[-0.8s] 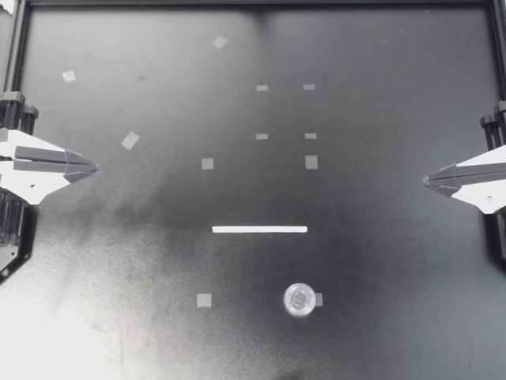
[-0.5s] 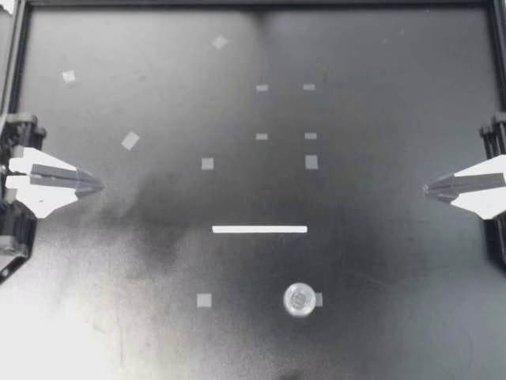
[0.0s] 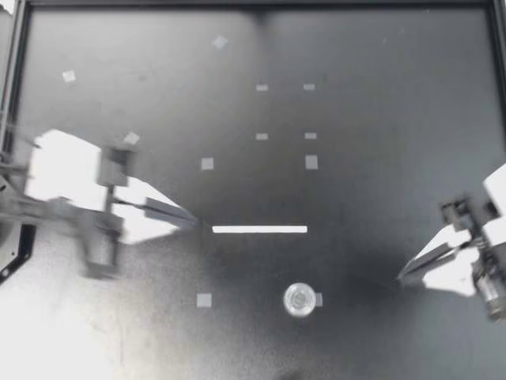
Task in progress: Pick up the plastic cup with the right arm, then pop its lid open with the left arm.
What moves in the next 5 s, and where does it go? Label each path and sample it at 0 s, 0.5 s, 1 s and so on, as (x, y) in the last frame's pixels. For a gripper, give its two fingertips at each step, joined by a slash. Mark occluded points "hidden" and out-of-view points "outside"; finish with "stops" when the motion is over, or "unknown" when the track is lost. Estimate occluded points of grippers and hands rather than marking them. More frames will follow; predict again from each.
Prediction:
clear plastic cup: (299, 299) (299, 299) (299, 299) (300, 299) (302, 300) (304, 302) (302, 304) (301, 307) (314, 302) (327, 292) (311, 287)
clear plastic lid: (300, 300) (300, 300) (300, 300) (300, 300) (301, 301) (300, 302) (296, 305) (293, 307) (307, 303) (323, 293) (307, 289)
robot's left gripper: (191, 222)/(191, 224) (269, 287)/(268, 288) (281, 293)/(281, 295) (281, 295)/(281, 296) (282, 295)/(281, 297) (281, 296)/(281, 297) (284, 297)/(284, 298) (284, 297)/(283, 298) (276, 293)/(276, 294) (263, 268)/(262, 284) (276, 274)/(273, 279)
robot's right gripper: (407, 286)/(400, 268) (342, 319)/(336, 276) (327, 319)/(324, 276) (318, 322)/(316, 280) (315, 320)/(313, 277) (310, 321)/(308, 279) (310, 321)/(308, 282) (308, 324)/(306, 291) (317, 314)/(315, 297) (339, 298)/(333, 277) (319, 295)/(315, 272)

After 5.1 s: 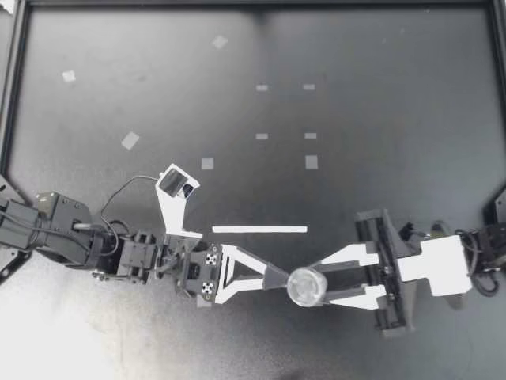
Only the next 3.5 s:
clear plastic cup: (308, 286) (302, 275) (306, 273) (314, 271) (321, 268) (329, 266) stops
clear plastic lid: (304, 287) (301, 276) (274, 305) (268, 304) (262, 303) (256, 302) stops
robot's left gripper: (276, 276)/(273, 280) (275, 278)/(271, 285) (272, 277)/(266, 292) (262, 254)/(252, 312) (260, 244)/(252, 305) stops
robot's right gripper: (314, 293)/(309, 271) (304, 282)/(301, 262) (310, 281)/(307, 262) (327, 273)/(322, 251) (328, 278)/(323, 256) stops

